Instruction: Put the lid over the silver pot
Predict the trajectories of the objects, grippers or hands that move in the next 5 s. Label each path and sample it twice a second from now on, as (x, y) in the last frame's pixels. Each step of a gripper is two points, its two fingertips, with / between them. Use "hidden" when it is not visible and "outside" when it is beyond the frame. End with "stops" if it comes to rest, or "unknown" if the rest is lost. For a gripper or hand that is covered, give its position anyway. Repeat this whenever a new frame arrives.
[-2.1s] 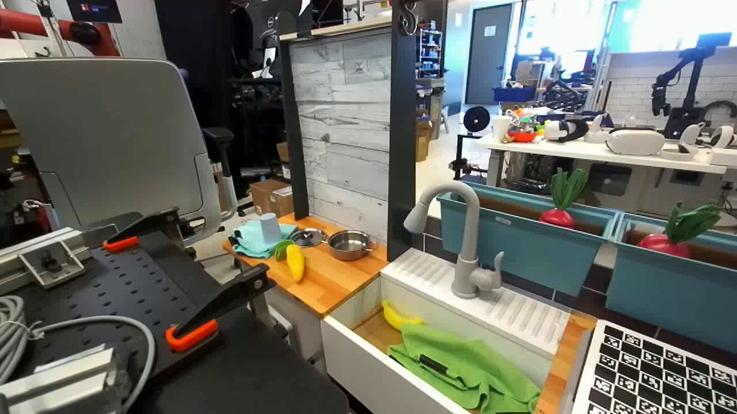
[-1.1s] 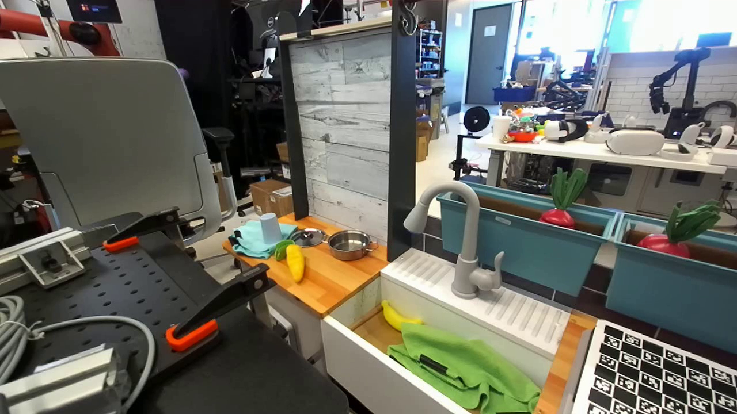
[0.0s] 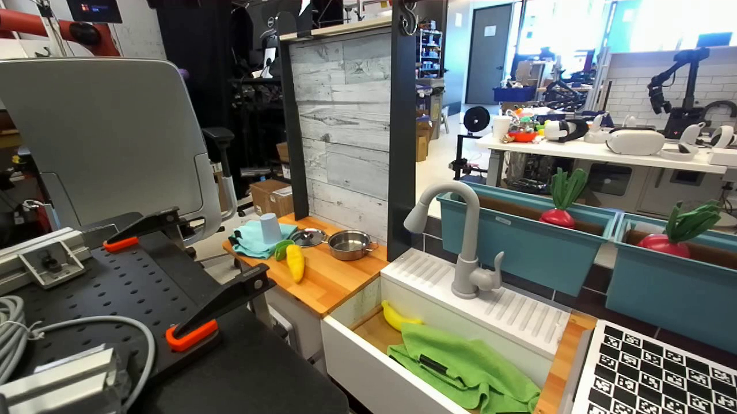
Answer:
gripper: (193, 6)/(162, 7) (244, 97)/(214, 95) (285, 154)/(256, 148) (307, 194)/(281, 185) (311, 221)/(287, 210) (310, 231)/(288, 220) (316, 235)/(294, 224) (318, 239)/(297, 228) (315, 240)/(302, 233) (314, 235)/(309, 233) (318, 226)/(314, 224)

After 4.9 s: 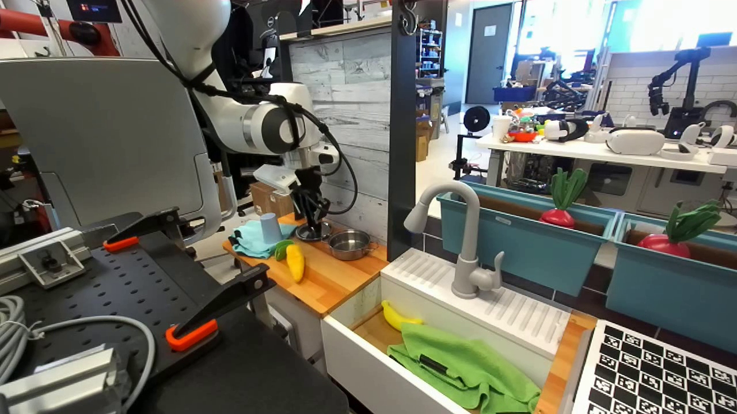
silver pot lid: (313, 232) (314, 220) (328, 223) (343, 227) (346, 232) (347, 236) stops
gripper: (317, 230)/(313, 228) (318, 220)/(313, 218) (329, 216)/(324, 214) (347, 227)/(343, 225) (353, 235)/(348, 232) (352, 237)/(347, 234) (350, 239)/(346, 236) (354, 240)/(342, 233) (358, 239)/(338, 226) (354, 234)/(331, 223) (337, 214)/(314, 205)

